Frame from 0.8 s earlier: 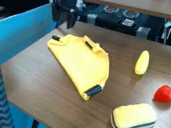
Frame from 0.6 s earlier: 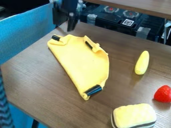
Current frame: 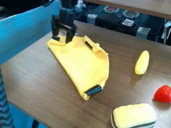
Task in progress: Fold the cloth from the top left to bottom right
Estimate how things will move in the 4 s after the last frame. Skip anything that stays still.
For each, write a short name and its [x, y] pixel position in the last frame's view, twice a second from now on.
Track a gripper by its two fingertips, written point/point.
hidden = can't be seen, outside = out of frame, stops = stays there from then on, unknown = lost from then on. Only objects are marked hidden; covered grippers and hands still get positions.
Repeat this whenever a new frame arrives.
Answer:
yellow cloth with black clips: [82, 63] [82, 63] [81, 63] [81, 62] [82, 63] [87, 68] [94, 74] [100, 79] [106, 84]
black robot gripper: [55, 36]/[67, 43] [53, 38]/[65, 45] [54, 39]/[63, 45] [54, 38]/[59, 41] [59, 43]/[62, 44] [71, 55]/[73, 57] [78, 66]/[81, 68] [85, 73]/[87, 76] [91, 80]/[94, 85]

